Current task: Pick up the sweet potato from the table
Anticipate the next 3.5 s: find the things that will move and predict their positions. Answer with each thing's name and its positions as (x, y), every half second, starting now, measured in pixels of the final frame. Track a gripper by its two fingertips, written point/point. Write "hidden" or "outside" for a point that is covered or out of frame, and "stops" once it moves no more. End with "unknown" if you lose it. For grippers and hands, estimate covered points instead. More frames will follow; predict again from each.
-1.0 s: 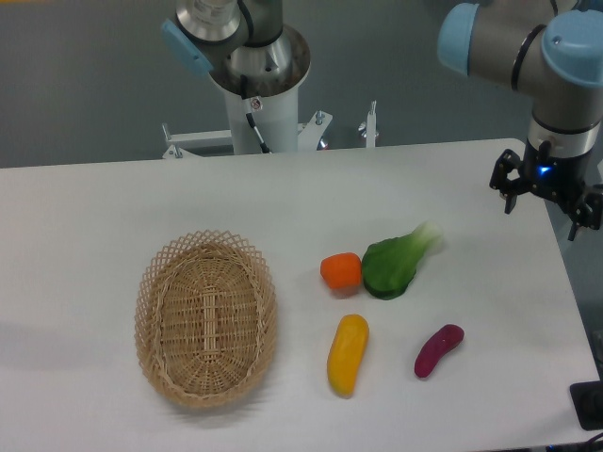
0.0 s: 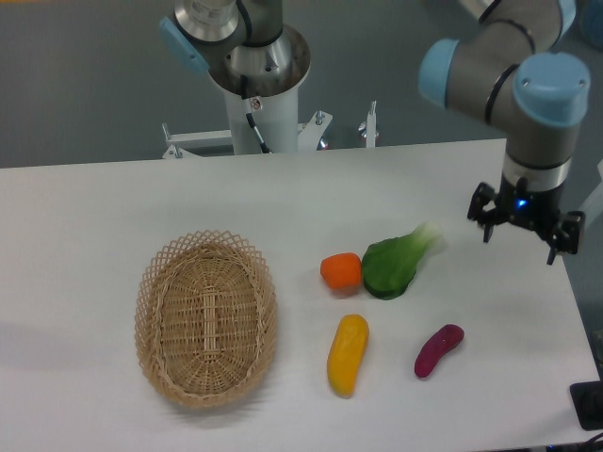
purple sweet potato: (438, 350) (438, 350) (438, 350) (438, 351) (437, 352) (441, 350) (446, 343) (425, 303)
gripper: (547, 258)/(489, 238) (524, 305)/(464, 296) (492, 335)/(443, 308) (469, 344)/(425, 315) (461, 351)/(424, 325) (449, 345)/(436, 336) (464, 337)/(452, 329) (434, 290)/(420, 282)

